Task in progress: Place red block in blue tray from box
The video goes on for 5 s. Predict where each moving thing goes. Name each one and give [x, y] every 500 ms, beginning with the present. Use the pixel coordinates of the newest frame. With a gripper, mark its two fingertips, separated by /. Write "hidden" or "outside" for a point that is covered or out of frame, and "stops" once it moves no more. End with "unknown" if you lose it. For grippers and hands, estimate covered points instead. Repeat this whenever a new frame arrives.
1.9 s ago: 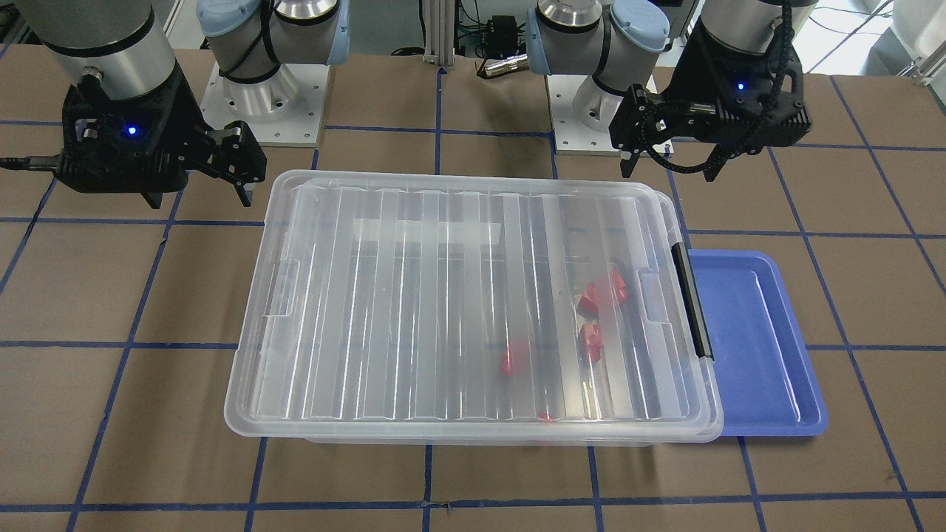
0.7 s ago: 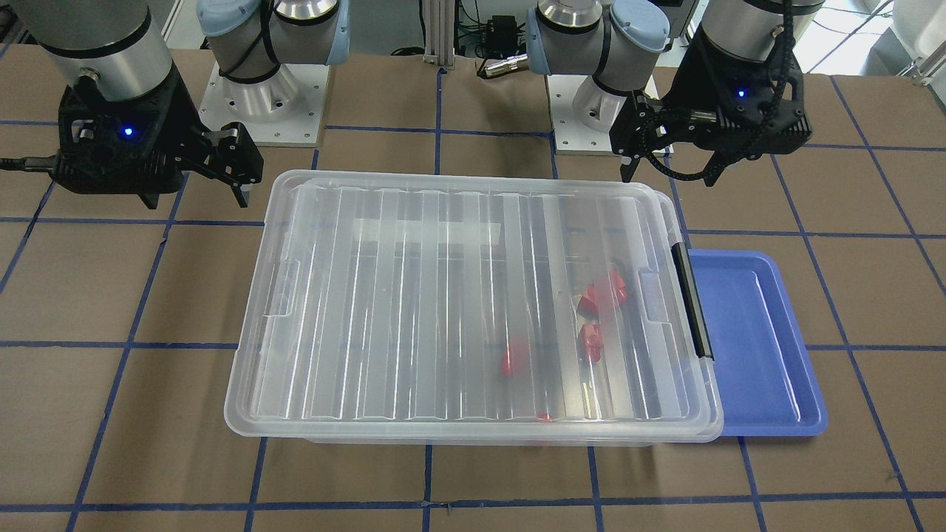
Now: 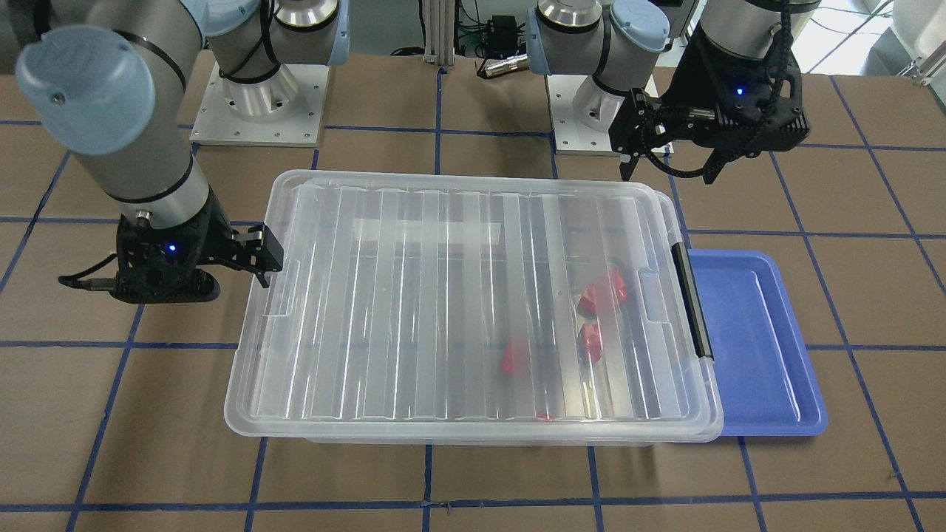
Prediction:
clear plastic box lid: [470, 300] [469, 300] [463, 300] [416, 299] [367, 299] [350, 298] [335, 298] [321, 297] stops
robot's left gripper: [701, 180]/[626, 176] [700, 180]/[625, 176] [699, 180]/[625, 177] [699, 180]/[624, 177] [699, 180]/[625, 176] [699, 179]/[625, 175] [698, 183]/[623, 180] [682, 216]/[612, 212] [656, 263]/[594, 262] [640, 299]/[583, 302] [631, 317]/[576, 319]
robot's right gripper: [263, 279]/[191, 282] [272, 301]/[204, 303] [258, 302]/[189, 303] [210, 304]/[136, 300] [156, 304]/[80, 299] [119, 302]/[43, 292] [111, 300]/[36, 290] [111, 298]/[34, 287] [163, 267]/[75, 266] [240, 224]/[159, 231] [243, 195]/[162, 200]

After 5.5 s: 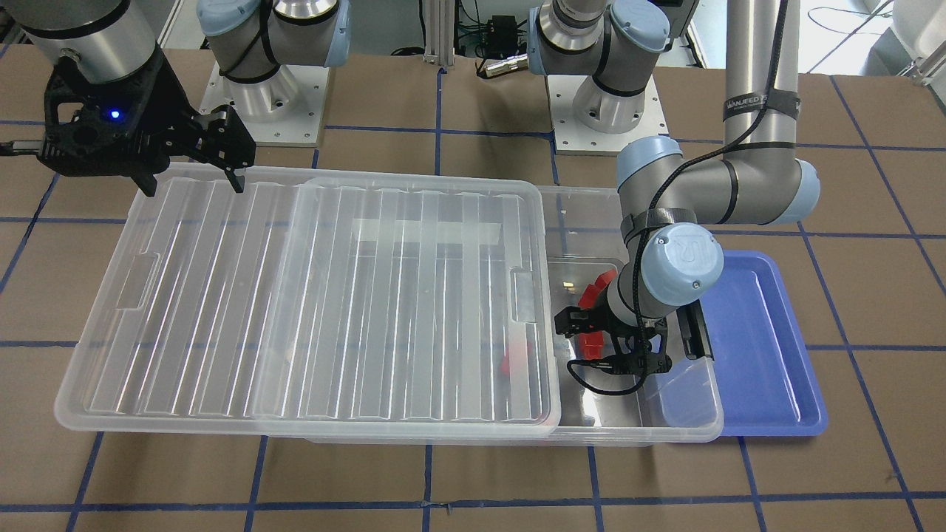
clear plastic box lid: [321, 297] [321, 297] [321, 297] [321, 297] [321, 297] [321, 297] [321, 297] [321, 297] [360, 298] [413, 298] [432, 299]
red block: [591, 341] [591, 344] [603, 343] [647, 331] [692, 319] [724, 318] [731, 334] [739, 350] [735, 354] [727, 353] [727, 353]
robot's left gripper: [621, 330]/[569, 332] [612, 332]/[565, 334] [599, 338]/[578, 338] [611, 334]/[591, 335] [635, 308]/[614, 311] [754, 299]/[733, 301] [775, 335]/[756, 334] [745, 346]/[727, 344] [771, 338]/[727, 334] [798, 306]/[738, 299] [753, 279]/[684, 272]
robot's right gripper: [238, 188]/[157, 191] [240, 181]/[161, 183] [240, 181]/[161, 184] [237, 182]/[158, 185] [188, 187]/[107, 187] [56, 204]/outside [71, 246]/outside [101, 258]/[34, 260] [128, 265]/[64, 263] [194, 268]/[129, 268] [243, 263]/[178, 266]

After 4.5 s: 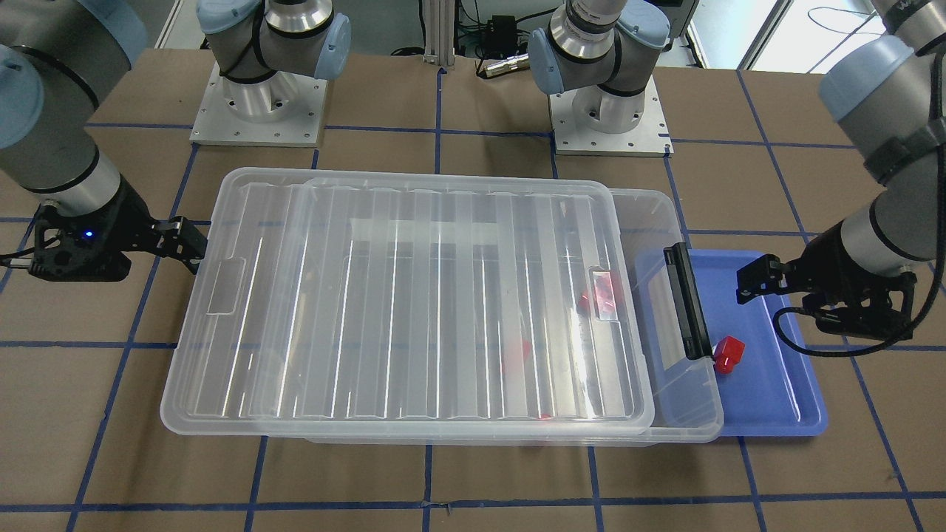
clear plastic box lid: [414, 299] [432, 299] [451, 299] [467, 299] stops
robot's left gripper: [798, 306]/[738, 299] [753, 279]/[683, 271] [687, 262]/[616, 260] [665, 222]/[593, 219] [672, 197]/[599, 193] stops
robot's right gripper: [194, 268]/[130, 268] [243, 263]/[178, 266] [244, 264]/[178, 267] [218, 242]/[140, 245] [257, 224]/[175, 224] [266, 224]/[185, 223] stops

